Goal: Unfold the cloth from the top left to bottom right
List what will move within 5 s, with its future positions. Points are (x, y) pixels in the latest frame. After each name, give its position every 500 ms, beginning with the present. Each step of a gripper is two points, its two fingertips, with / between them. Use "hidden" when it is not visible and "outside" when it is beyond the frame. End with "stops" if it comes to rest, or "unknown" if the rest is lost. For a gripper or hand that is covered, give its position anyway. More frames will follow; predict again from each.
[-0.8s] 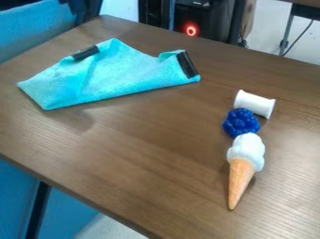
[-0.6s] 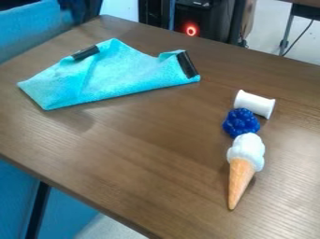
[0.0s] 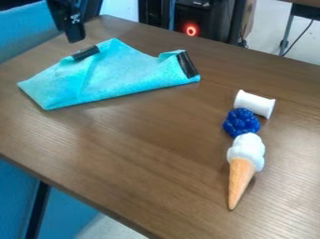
turquoise cloth: (106, 76) (106, 76) (106, 76) (106, 76) (106, 76) (106, 75) (106, 73) (107, 85) (108, 96) (108, 110) (107, 127)
black robot gripper: (77, 41)/(71, 29) (78, 47)/(73, 35) (88, 56)/(82, 44) (93, 60)/(85, 48) (94, 59)/(89, 53) (97, 52)/(93, 47) (100, 44)/(97, 41) (108, 81)/(105, 78) (115, 119)/(113, 115) (116, 138)/(113, 128) (113, 145)/(108, 126)

